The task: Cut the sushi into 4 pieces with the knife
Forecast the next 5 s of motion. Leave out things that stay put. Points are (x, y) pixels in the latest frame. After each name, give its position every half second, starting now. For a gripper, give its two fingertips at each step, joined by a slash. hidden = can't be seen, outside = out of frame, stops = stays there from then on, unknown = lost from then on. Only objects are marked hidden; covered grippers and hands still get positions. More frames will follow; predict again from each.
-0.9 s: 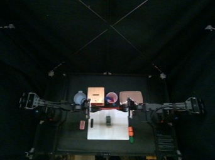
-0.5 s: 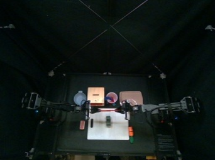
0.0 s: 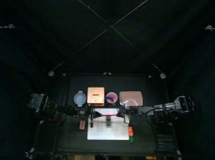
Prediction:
red knife: (109, 115) (109, 117) (109, 117) (110, 118) (110, 115) (110, 117) (110, 119) (110, 120) stops
sushi piece 1: (108, 118) (108, 118) (108, 118) (108, 117) (108, 113) stops
left gripper: (102, 115)/(102, 116) (103, 116)/(103, 117) (103, 117)/(103, 118) (104, 117)/(104, 119) (104, 114)/(104, 115) (104, 116)/(104, 117) (104, 118)/(104, 119) (103, 120)/(103, 121) stops
right gripper: (116, 115)/(116, 116) (116, 116)/(116, 117) (117, 117)/(117, 118) (117, 117)/(117, 119) (116, 114)/(116, 115) (116, 116)/(116, 117) (117, 118)/(117, 119) (117, 120)/(117, 121) stops

